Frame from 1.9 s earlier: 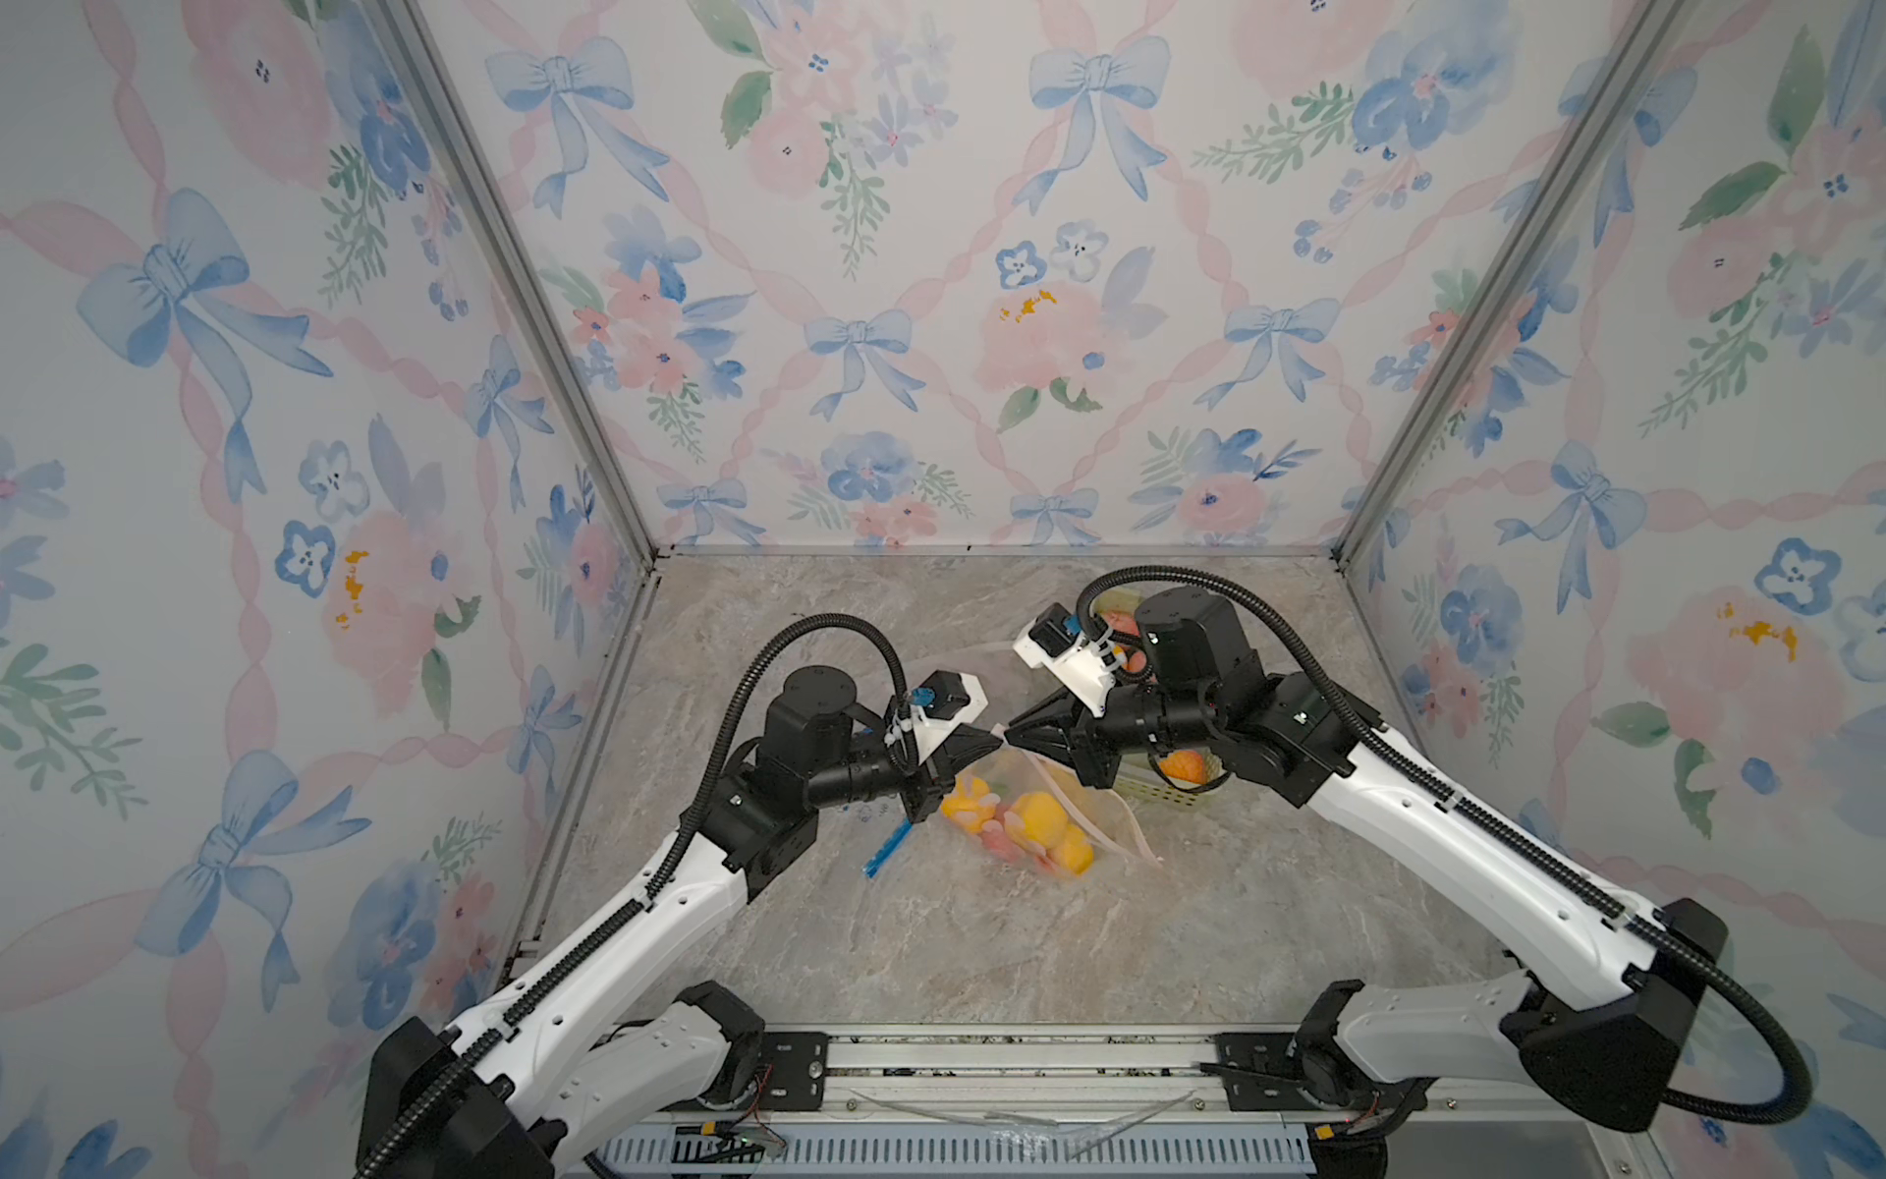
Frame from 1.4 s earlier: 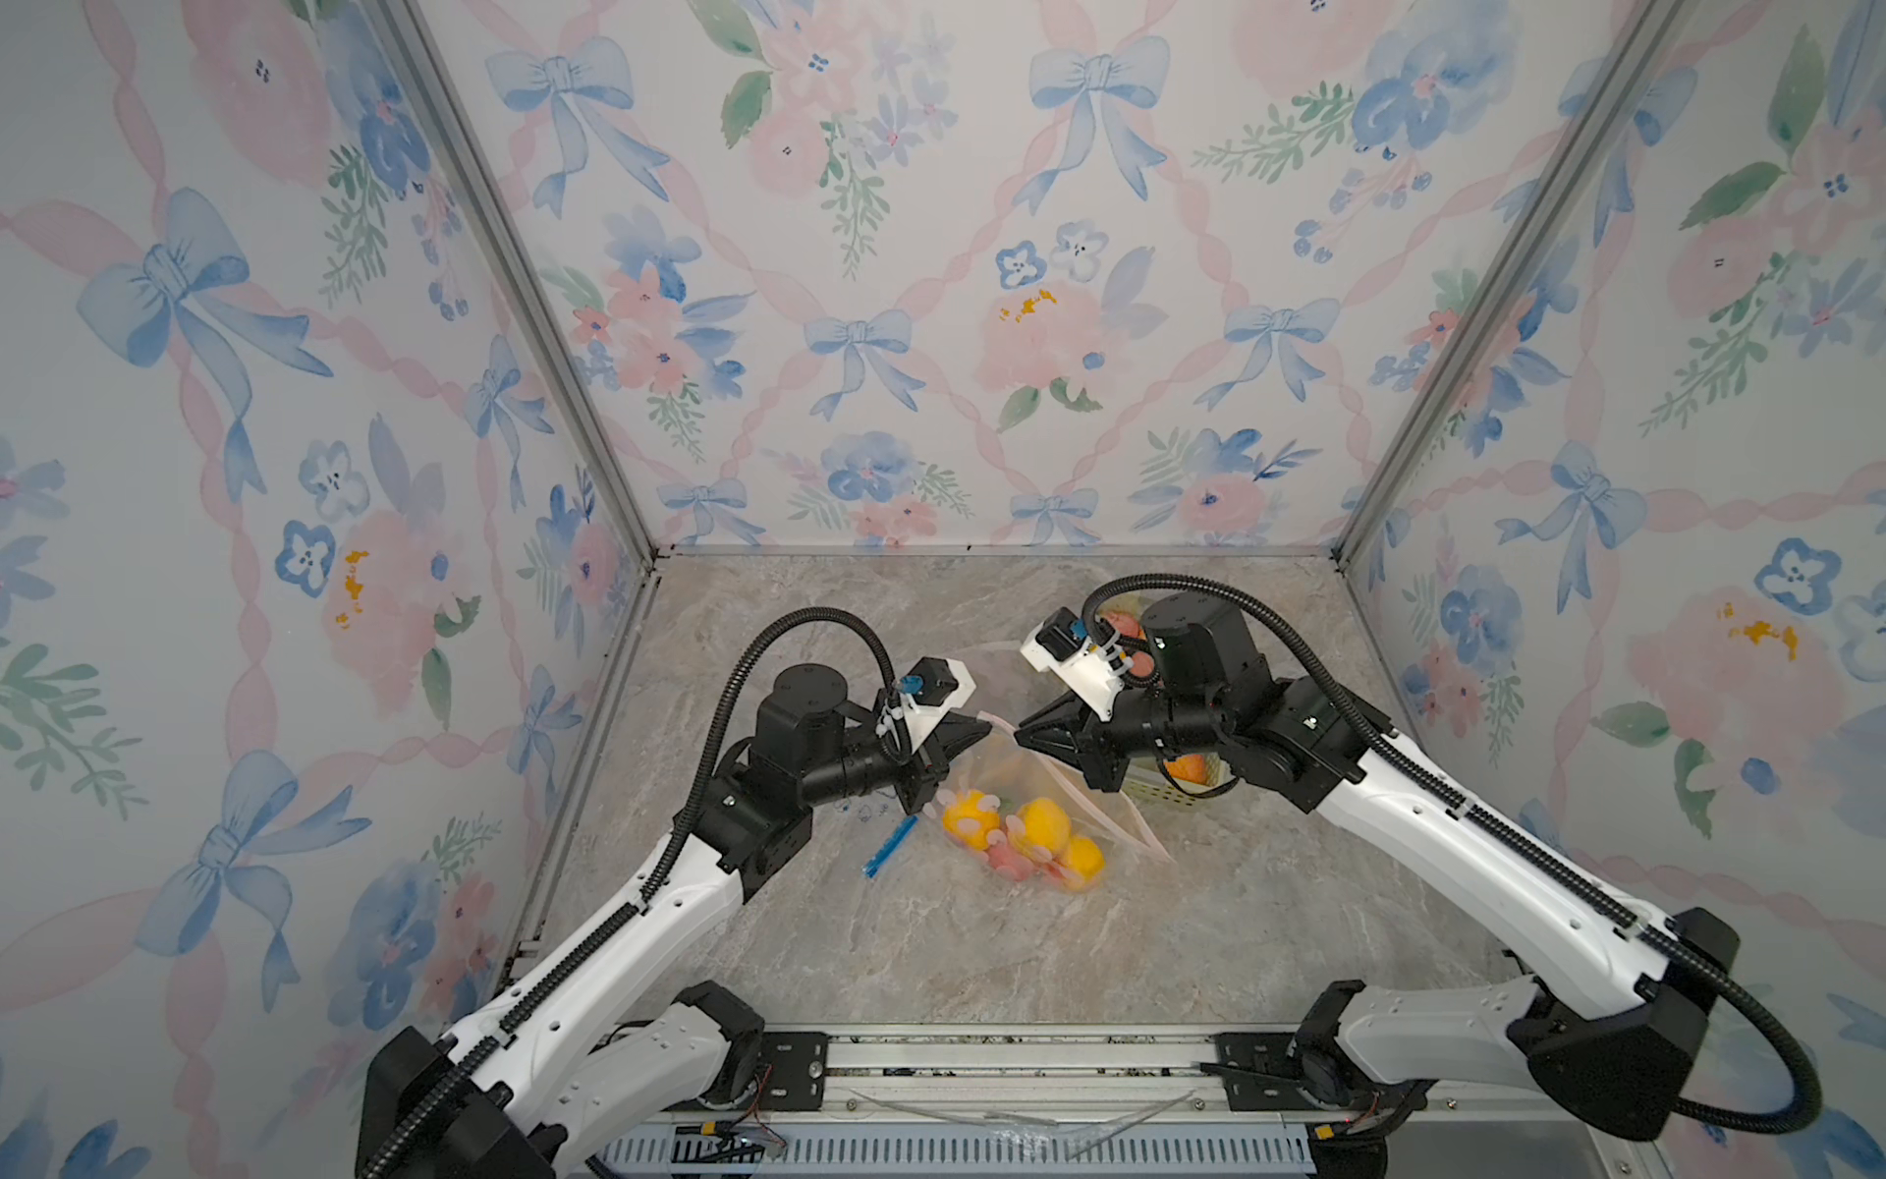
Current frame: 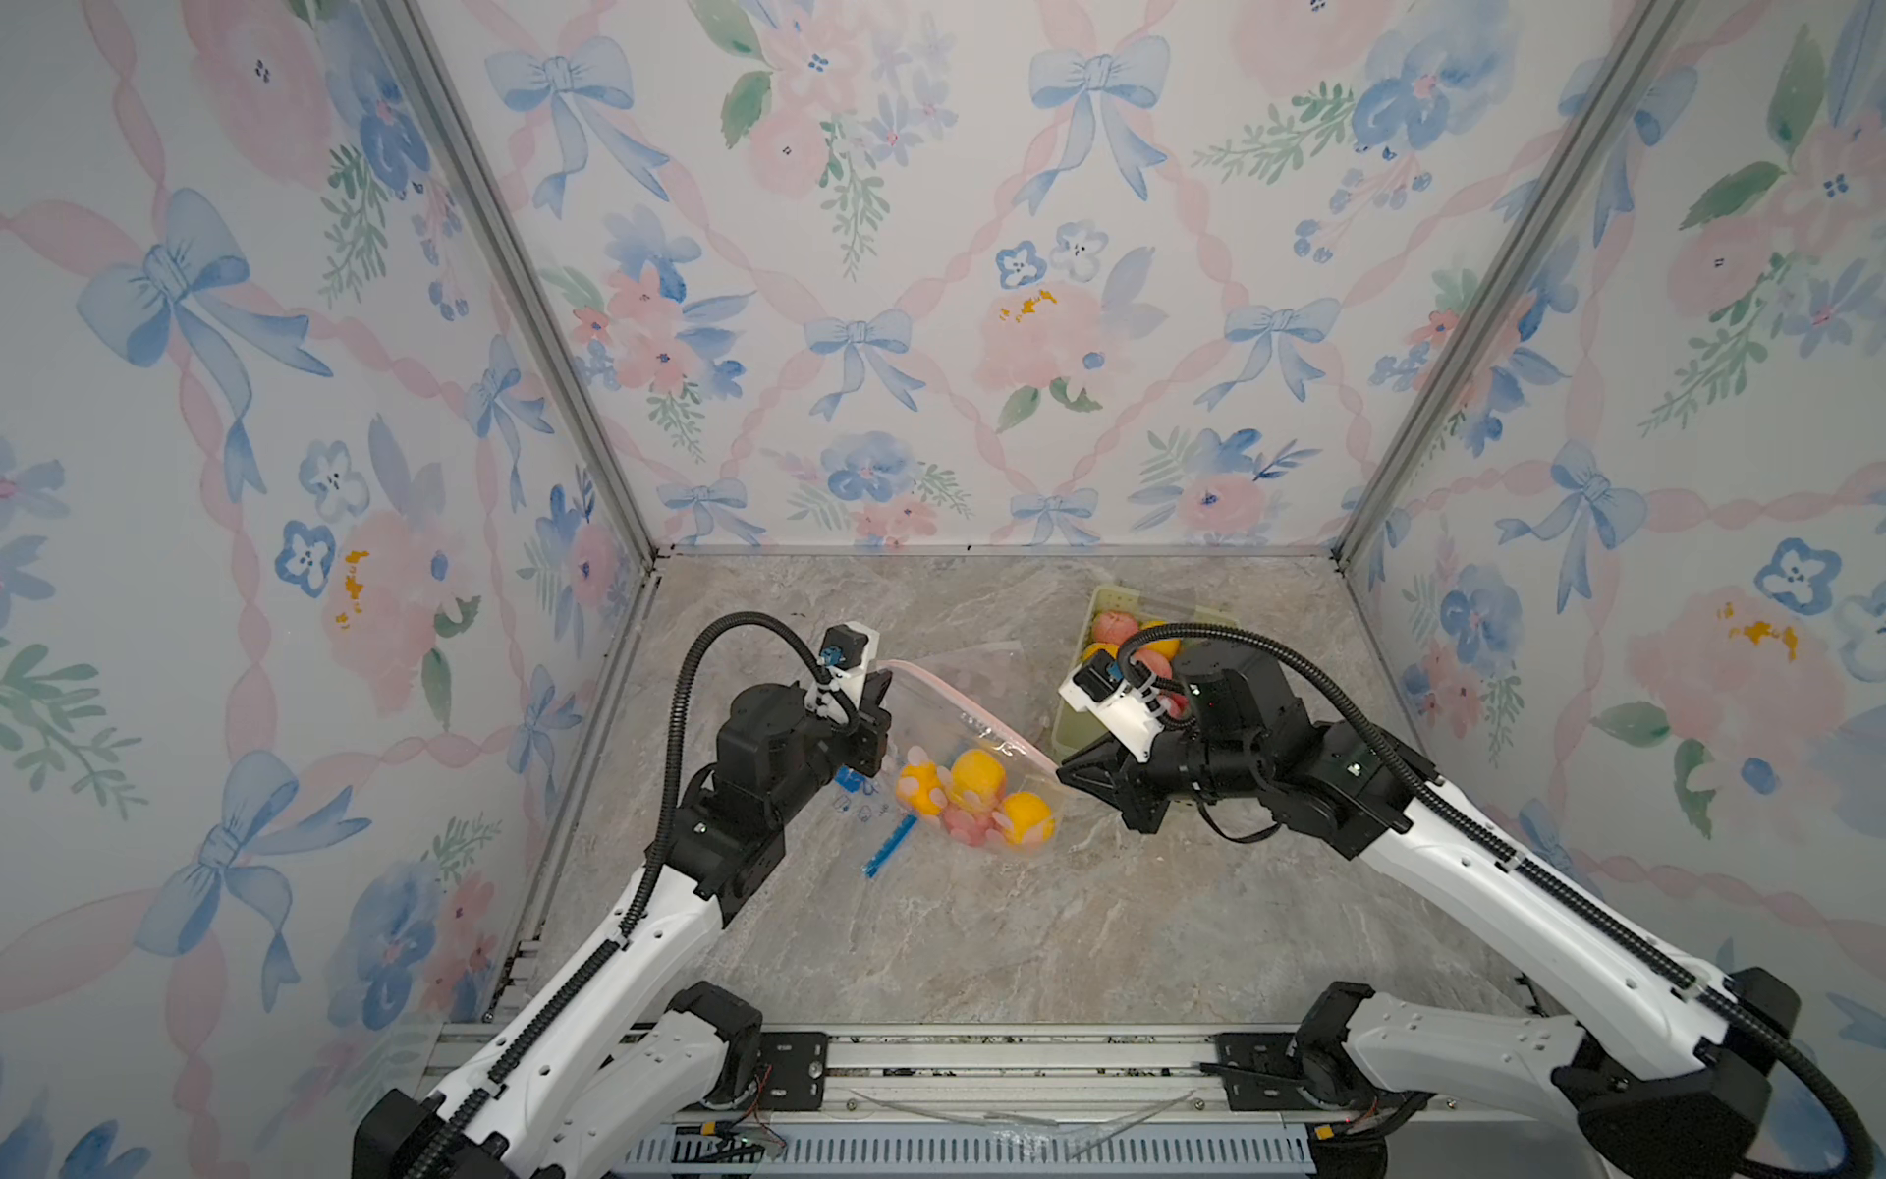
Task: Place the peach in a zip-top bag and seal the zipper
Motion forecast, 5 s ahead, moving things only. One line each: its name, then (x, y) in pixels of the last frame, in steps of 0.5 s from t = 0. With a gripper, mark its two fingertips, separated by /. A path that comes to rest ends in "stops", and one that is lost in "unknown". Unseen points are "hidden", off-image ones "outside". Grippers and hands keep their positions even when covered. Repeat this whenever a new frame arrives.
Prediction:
pink-zipper clear bag with fruit: (970, 766) (974, 766) (995, 780) (1018, 795) (1030, 808) (1037, 816) (1049, 811) (1061, 784) (1034, 743) (948, 645) (872, 571)
robot's left gripper: (887, 675)/(889, 676) (880, 679)/(882, 680) (883, 641)/(926, 673) (998, 697)/(1019, 771) (1030, 698)/(1028, 766) (1043, 717)/(1035, 776) (1039, 742)/(1039, 745) (1023, 720)/(1023, 722) (1005, 704)/(1006, 706) (911, 613)/(913, 614) (816, 547)/(818, 547)
robot's right gripper: (1061, 773)/(1064, 768) (1078, 777)/(1082, 772) (1084, 791)/(1088, 786) (1080, 798)/(1084, 792) (1082, 796)/(1085, 790) (1084, 797)/(1087, 790) (1088, 779)/(1091, 771) (1111, 816)/(1147, 767) (1088, 798)/(1121, 775) (1078, 771)/(1128, 759) (1108, 774)/(1171, 775)

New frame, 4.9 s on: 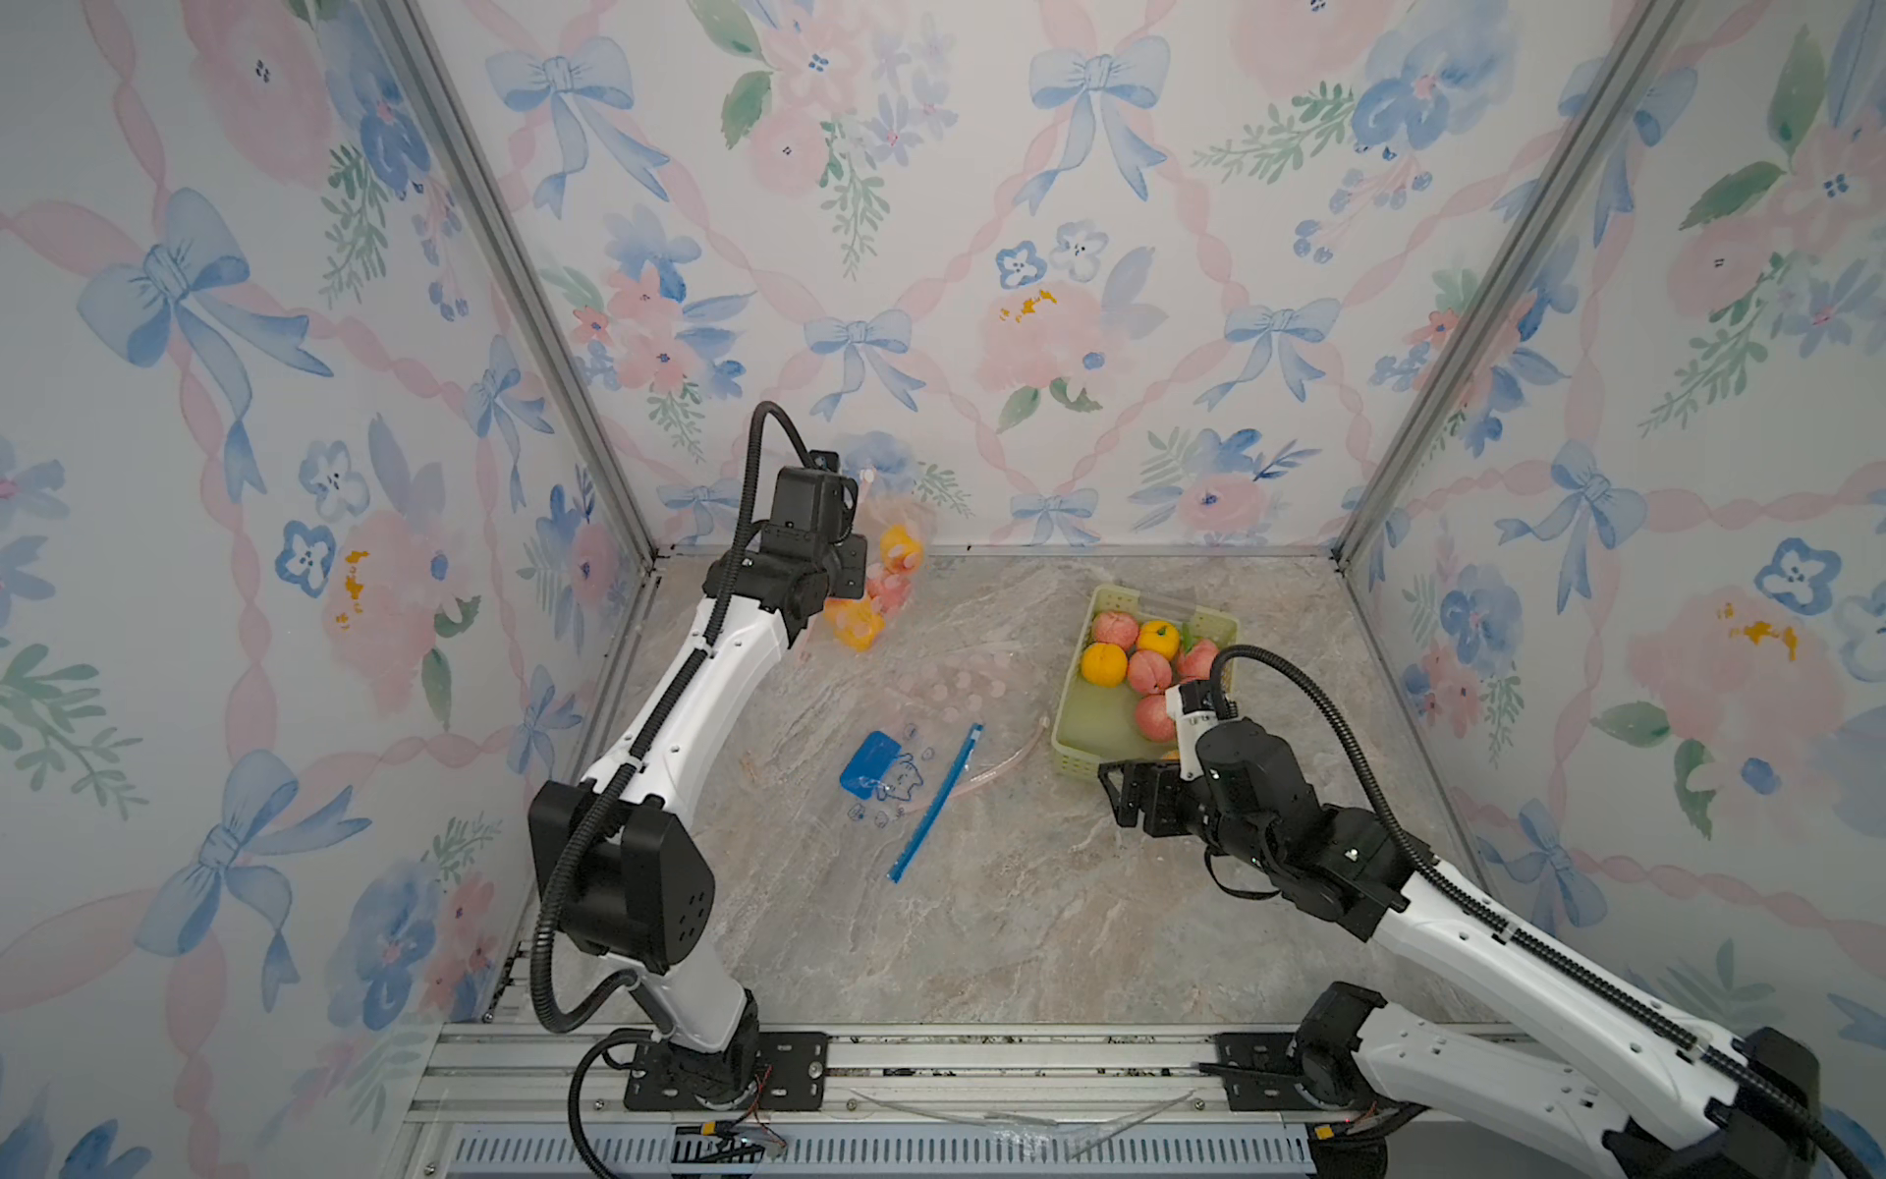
pink-zipper clear bag with fruit: (878, 566) (845, 594) (825, 615) (821, 615) (812, 611) (808, 605) (807, 604) (807, 604) (805, 601) (774, 601) (765, 609)
blue-zipper clear bag: (896, 784) (896, 784) (896, 784) (896, 784) (896, 784) (896, 784) (896, 784) (896, 784) (896, 784) (911, 788) (933, 792)
robot's left gripper: (831, 554)/(833, 554) (798, 564)/(800, 564) (817, 604)/(819, 604) (805, 608)/(840, 607) (797, 581)/(852, 581) (841, 666)/(901, 673) (866, 826)/(915, 838) (892, 824)/(935, 835) (924, 819)/(926, 820) (942, 818)/(944, 819) (952, 831)/(953, 831)
robot's right gripper: (1101, 769)/(1163, 767) (1122, 785)/(1189, 789) (1123, 789)/(1192, 792) (1118, 786)/(1193, 790) (1124, 778)/(1200, 783) (1133, 773)/(1207, 782) (1151, 773)/(1225, 790) (1147, 778)/(1222, 795) (1145, 780)/(1221, 797) (1105, 787)/(1176, 800) (1050, 774)/(1099, 787)

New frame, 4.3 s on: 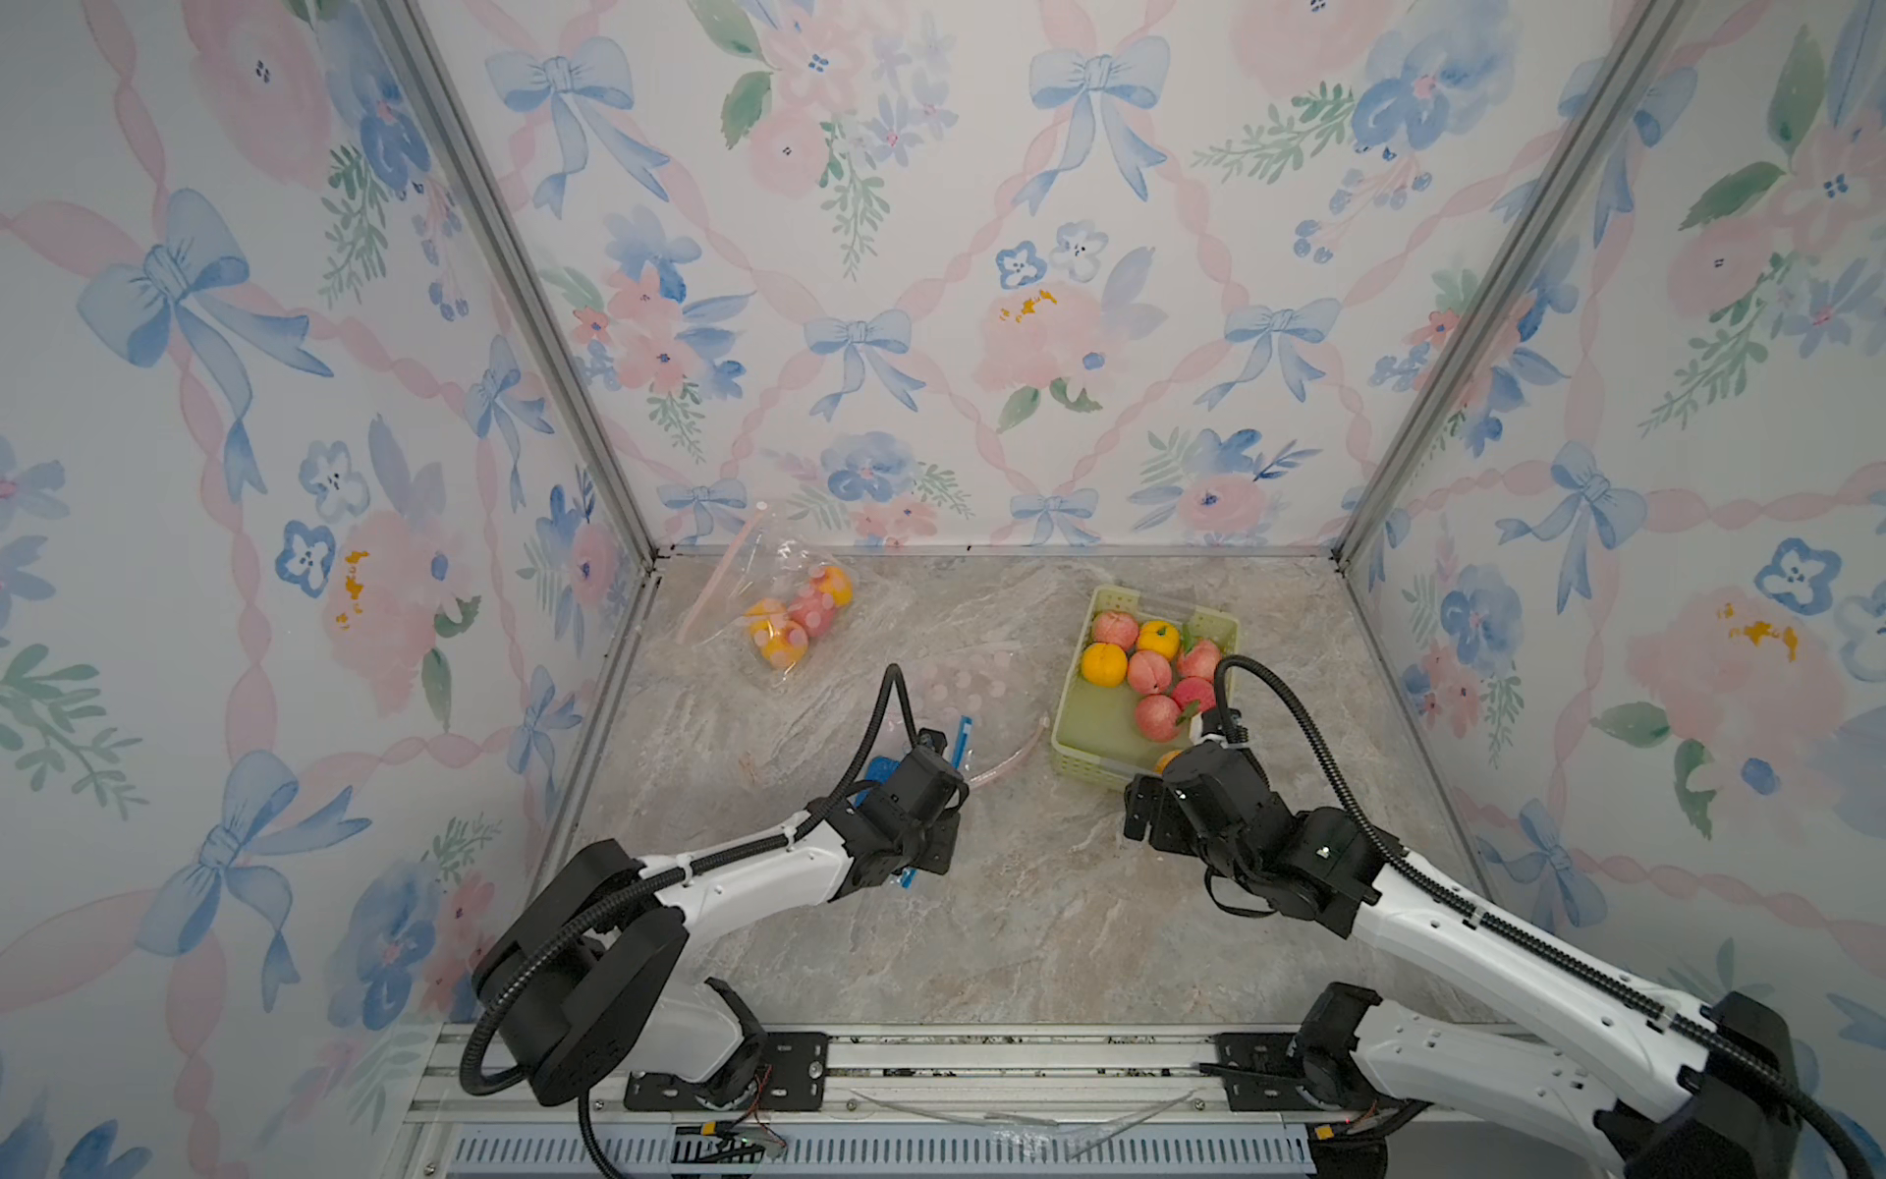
blue-zipper clear bag: (902, 787) (924, 791) (943, 792) (954, 790) (960, 790) (967, 791) (974, 793) (981, 796) (986, 796) (992, 796) (1005, 796)
robot's left gripper: (931, 827)/(933, 828) (949, 825)/(951, 825) (963, 823)/(965, 823) (975, 828)/(976, 829) (979, 825)/(981, 826) (988, 827)/(990, 828) (997, 845)/(998, 846) (1001, 832)/(1002, 833) (1007, 832)/(1008, 833) (1014, 837)/(1015, 838) (995, 802)/(1020, 825)
robot's right gripper: (1127, 793)/(1202, 805) (1070, 780)/(1133, 793) (1022, 775)/(1049, 783) (995, 777)/(1012, 782) (990, 773)/(1004, 777) (1001, 764)/(1013, 767) (1009, 772)/(1013, 773) (1009, 771)/(1012, 771) (1049, 753)/(1070, 761) (1030, 758)/(1049, 765) (1024, 756)/(1026, 757)

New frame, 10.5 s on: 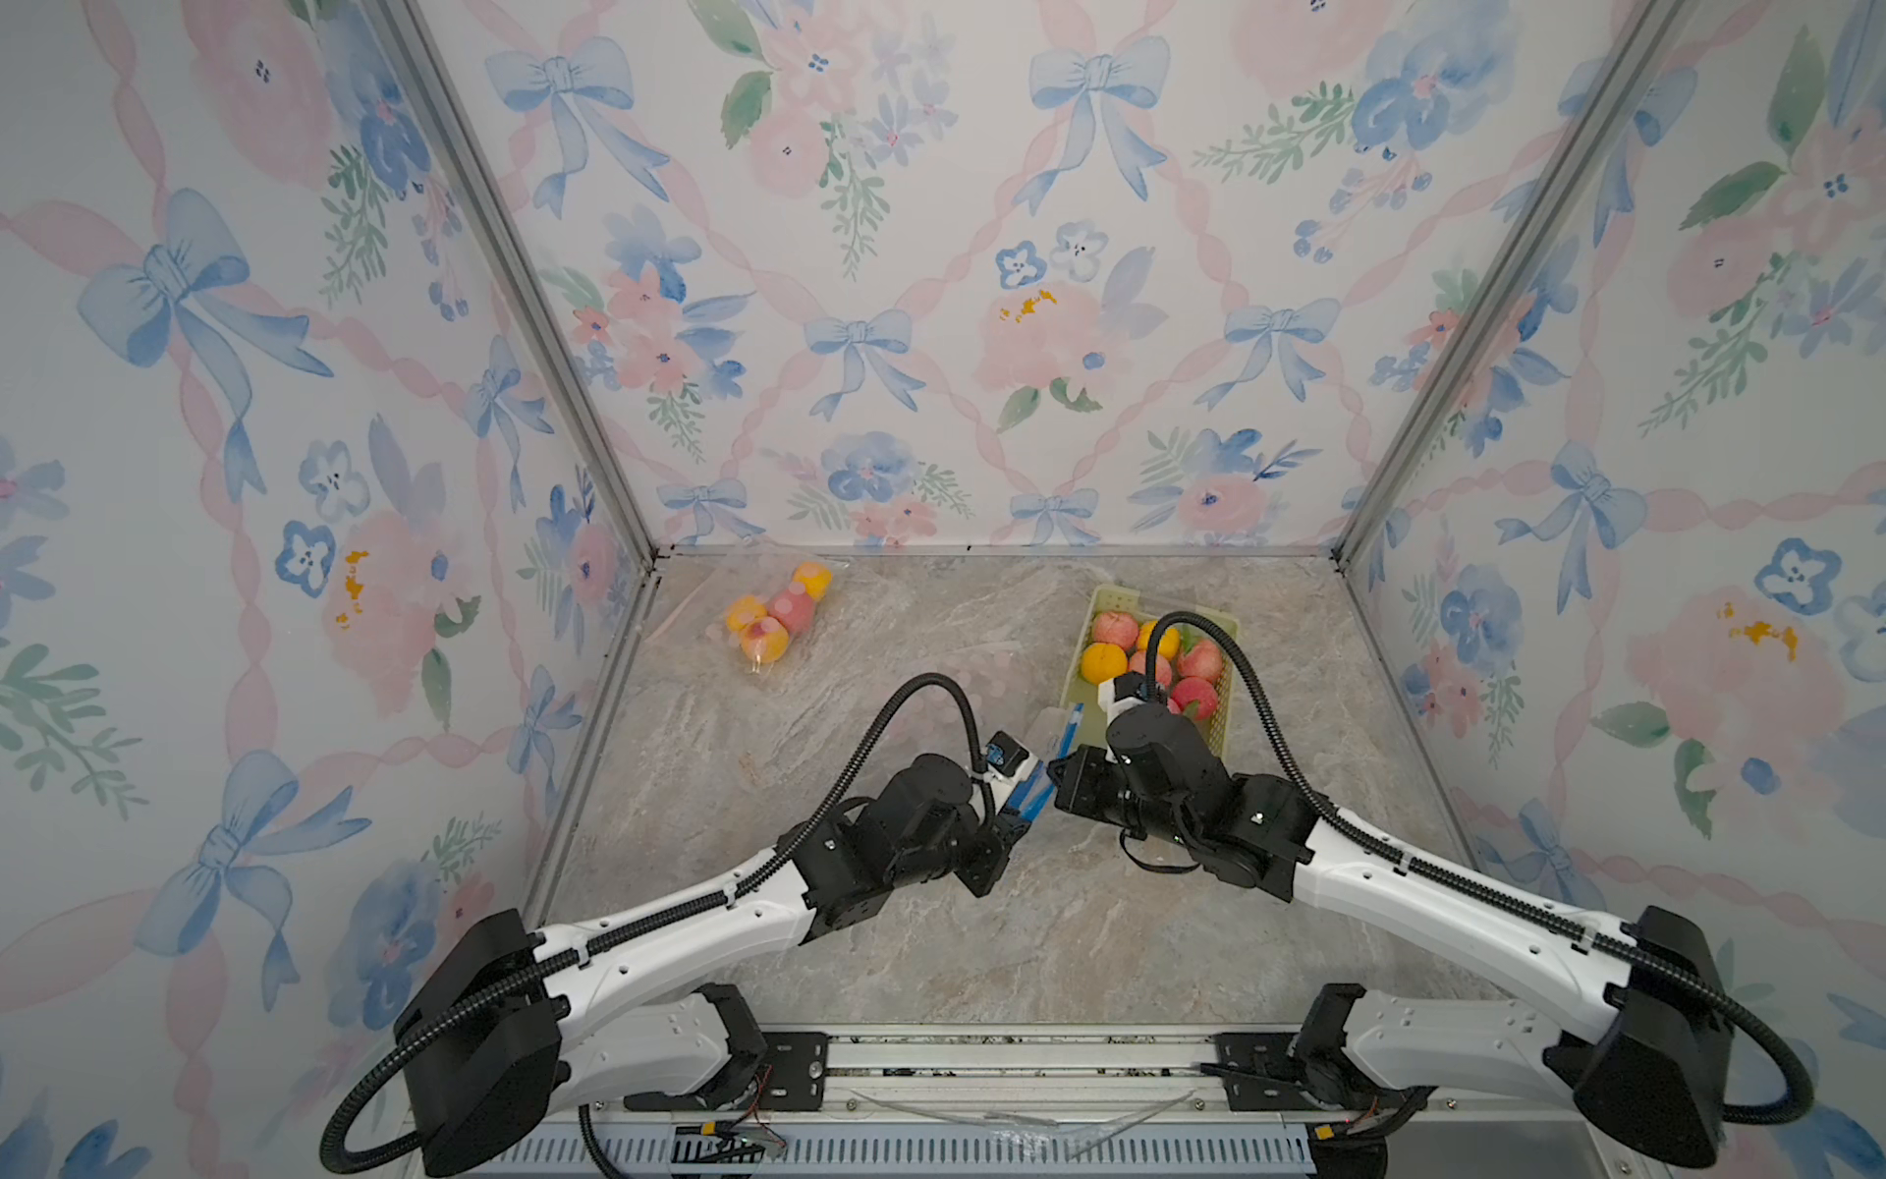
blue-zipper clear bag: (1023, 796) (1002, 787) (990, 782) stops
robot's left gripper: (1018, 817)/(1028, 826) (1020, 817)/(1022, 819) (1004, 804)/(1006, 804) (1007, 801)/(1009, 802) (1007, 799)/(1008, 799) (1011, 792)/(1013, 793) (1013, 798)/(1015, 798) (1014, 801)/(1015, 801) (1011, 809)/(1012, 810) (998, 788)/(999, 788) (1005, 802)/(1006, 803)
robot's right gripper: (1049, 769)/(1051, 769) (1044, 768)/(1054, 770) (1029, 773)/(1045, 775) (1004, 779)/(1015, 781) (1010, 783)/(1015, 784) (1015, 785)/(1020, 786) (1014, 785)/(1020, 786) (1011, 787)/(1018, 789) (1004, 791)/(1005, 791) (1020, 808)/(1027, 809) (1027, 768)/(1036, 771)

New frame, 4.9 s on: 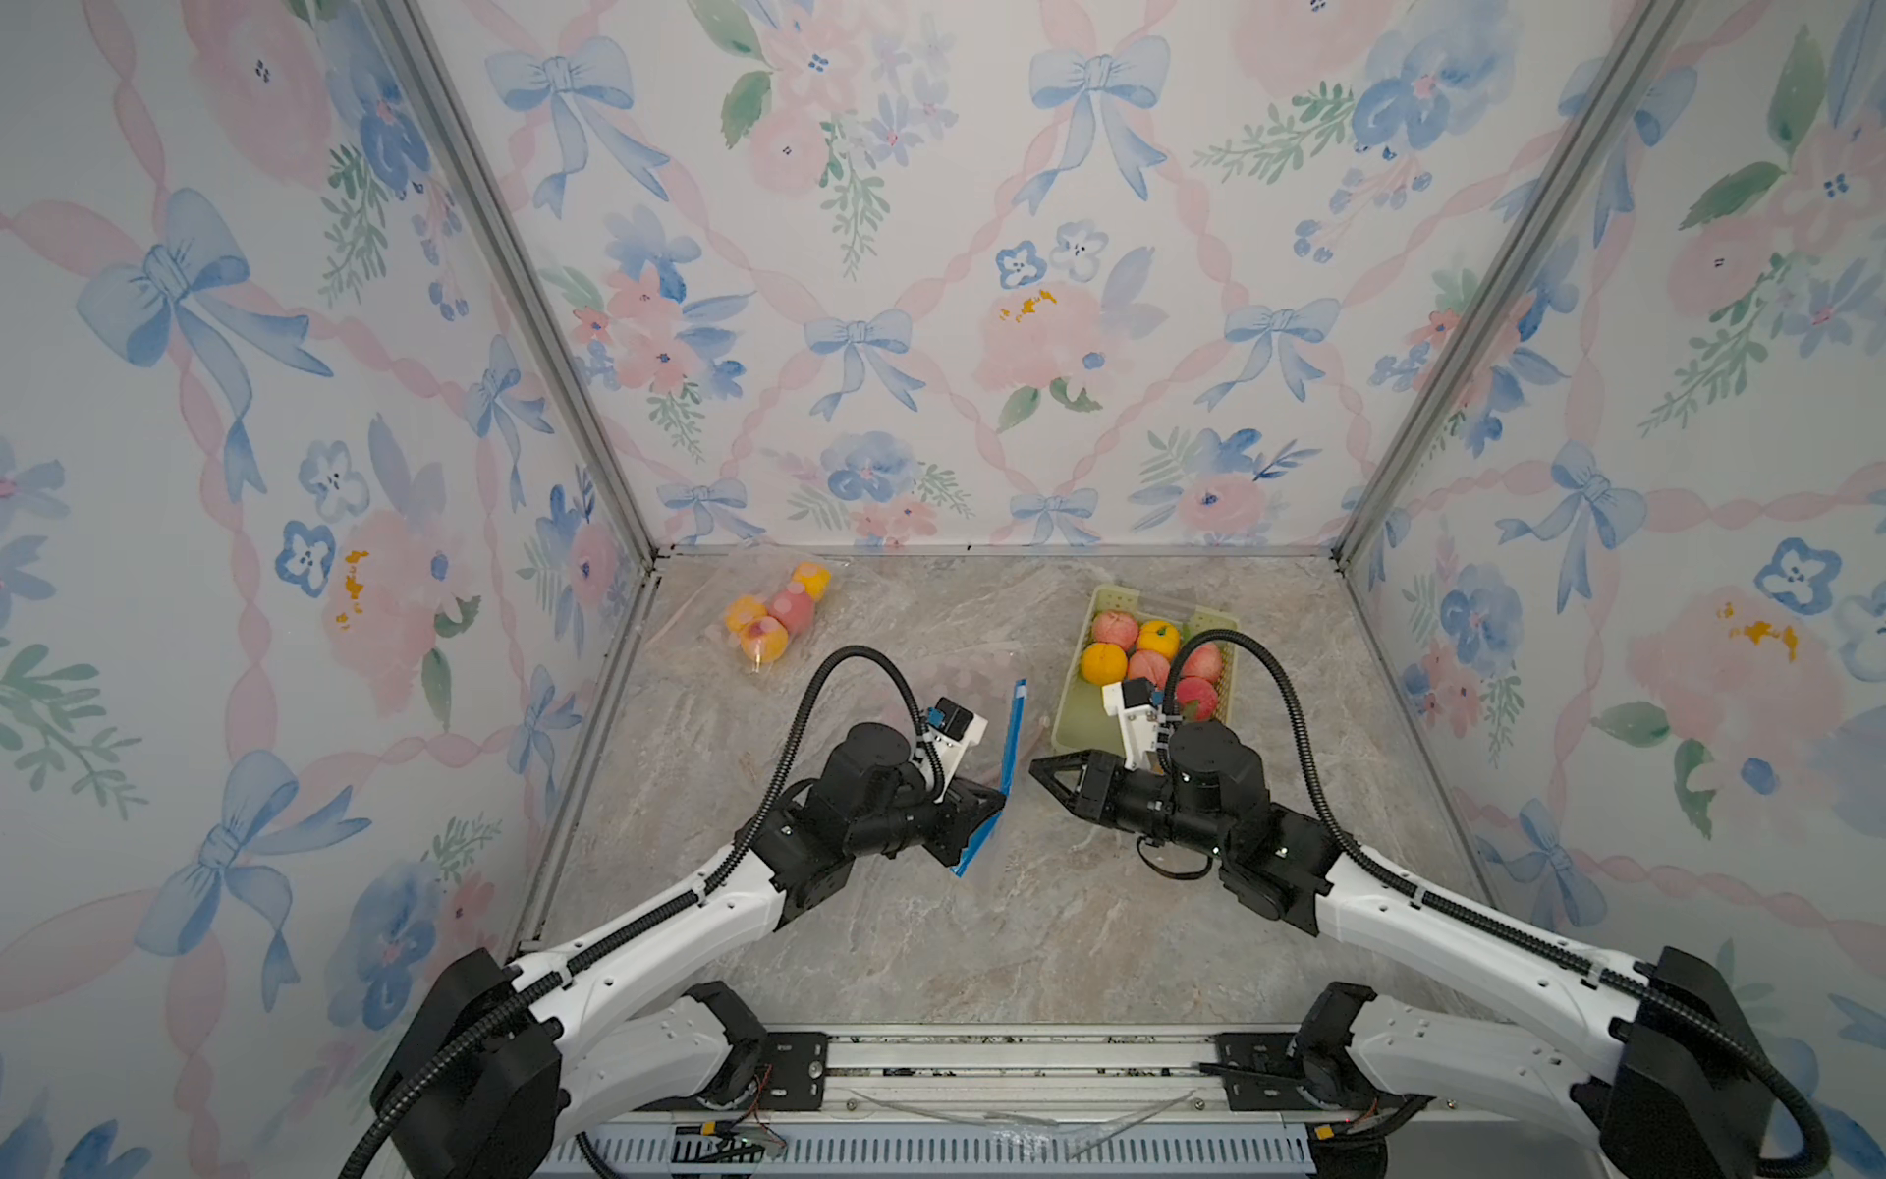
blue-zipper clear bag: (975, 781) (993, 781) (1000, 780) (1002, 777) (1002, 773) (1002, 775) (1001, 776) (998, 778) (1009, 776) (1014, 763) (981, 725)
robot's left gripper: (1002, 800)/(1003, 802) (1013, 797)/(1014, 799) (1021, 797)/(1022, 798) (1023, 792)/(1024, 793) (1024, 791)/(1025, 792) (1024, 794)/(1025, 795) (1024, 796)/(1025, 797) (1019, 795)/(1020, 796) (1017, 785)/(1019, 786) (980, 748)/(982, 748) (955, 734)/(957, 735)
robot's right gripper: (1032, 765)/(1041, 769) (1030, 777)/(1037, 779) (1030, 779)/(1036, 779) (1033, 779)/(1036, 780) (1032, 781)/(1036, 781) (1026, 782)/(1031, 783) (1025, 784)/(1029, 785) (1018, 783)/(1019, 784) (1028, 783)/(1029, 783) (1044, 803)/(1045, 803) (1034, 780)/(1056, 784)

